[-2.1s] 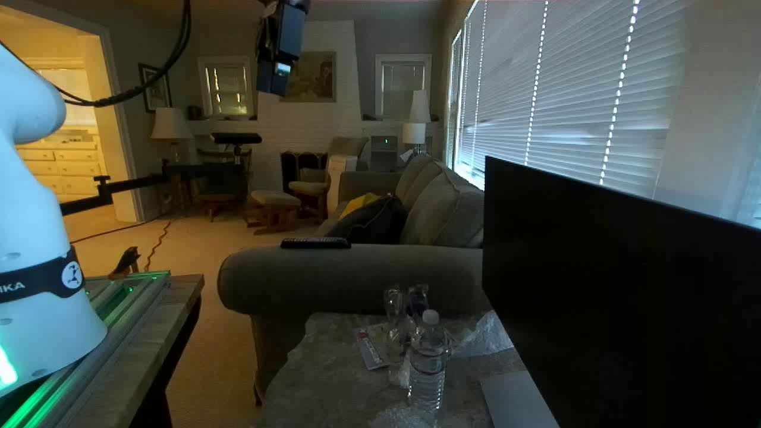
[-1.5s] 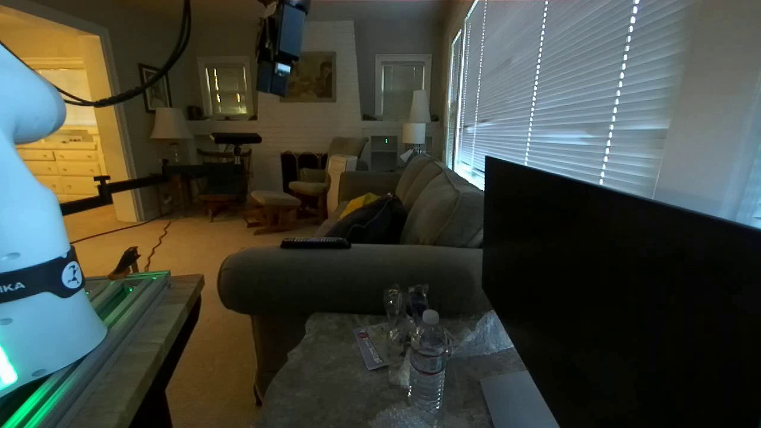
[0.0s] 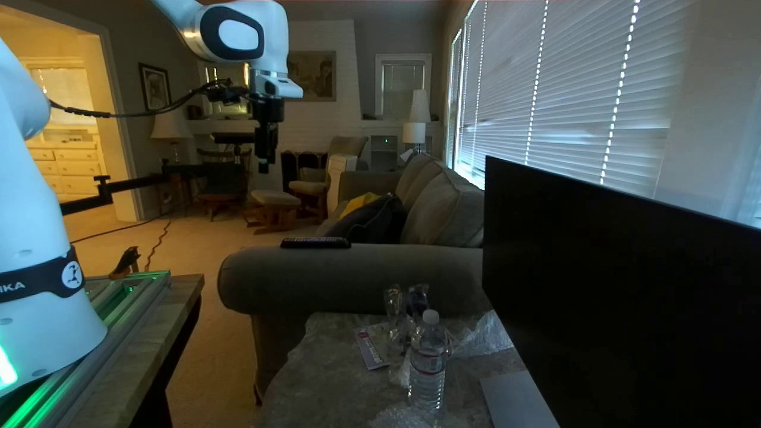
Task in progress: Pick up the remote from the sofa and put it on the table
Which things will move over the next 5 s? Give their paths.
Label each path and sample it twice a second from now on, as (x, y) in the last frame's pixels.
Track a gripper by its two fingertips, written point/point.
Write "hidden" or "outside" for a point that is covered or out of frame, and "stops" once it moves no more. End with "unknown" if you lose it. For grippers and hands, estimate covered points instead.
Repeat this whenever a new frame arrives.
gripper: (265, 172)/(272, 164) (278, 201)/(286, 191) (281, 206)/(288, 197) (281, 210)/(288, 200) (288, 216)/(294, 204) (300, 224)/(303, 213) (304, 232)/(308, 222) (306, 240)/(309, 230) (310, 242)/(312, 232) (310, 246)/(312, 237) (310, 249)/(312, 239)

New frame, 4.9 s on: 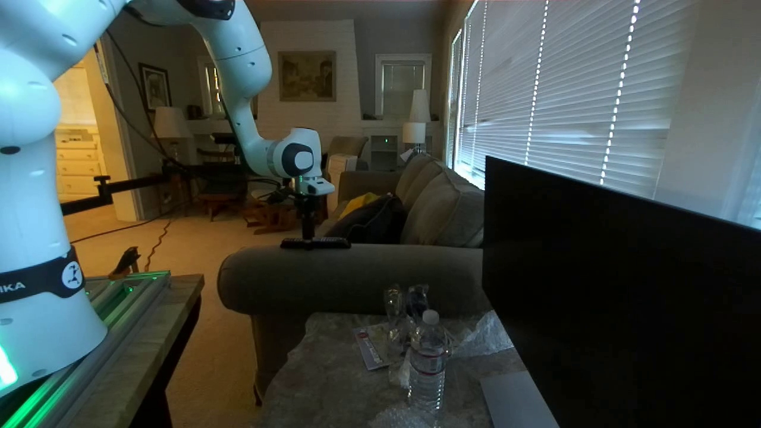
black remote control: (315, 243) (315, 243) (315, 243) (315, 243) (322, 243) (332, 247) (337, 262) (342, 282) (356, 301) (351, 319) (344, 342)
gripper: (310, 249)/(312, 239) (310, 248)/(313, 239) (312, 249)/(313, 243) (311, 248)/(313, 243) (318, 248)/(319, 242) (331, 252)/(330, 246) (333, 270)/(334, 263) (337, 290)/(340, 281) (354, 310)/(356, 299) (346, 329)/(348, 318) (332, 351)/(337, 338)

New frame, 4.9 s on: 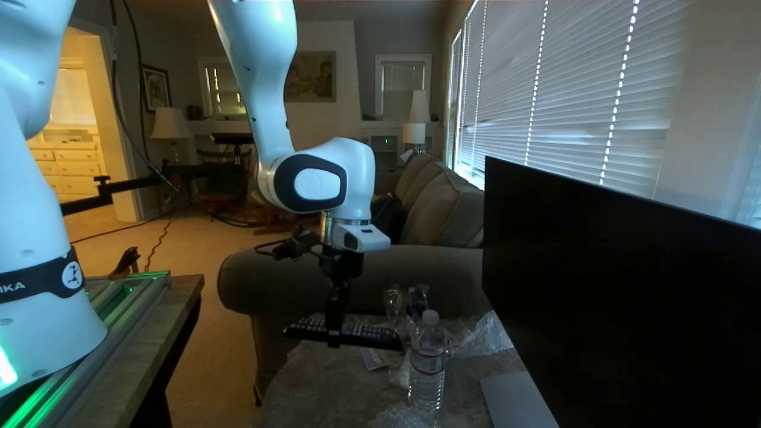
black remote control: (342, 334) (348, 365) (351, 395) (351, 410) (350, 416) (347, 422) hidden hidden hidden hidden hidden
gripper: (335, 345)/(339, 332) (334, 373)/(340, 358) (342, 409)/(348, 393) (341, 423)/(347, 406) (341, 425)/(347, 408) outside outside outside outside outside outside

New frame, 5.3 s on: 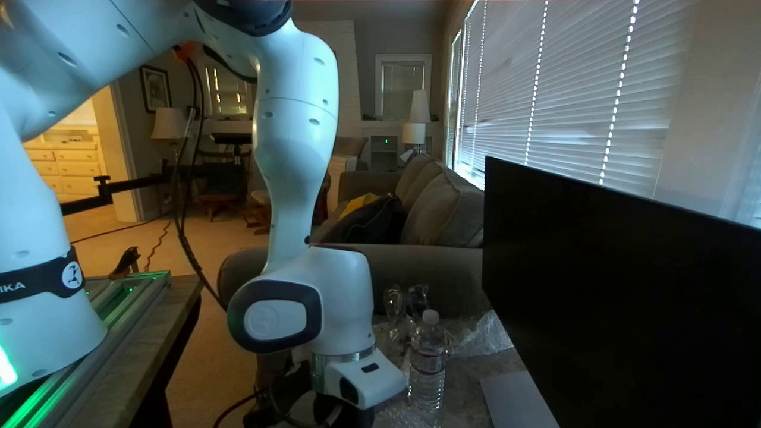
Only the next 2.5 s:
gripper: outside outside outside/(316, 421) outside/(324, 384) (318, 395)/(336, 352) (330, 377)/(345, 336)

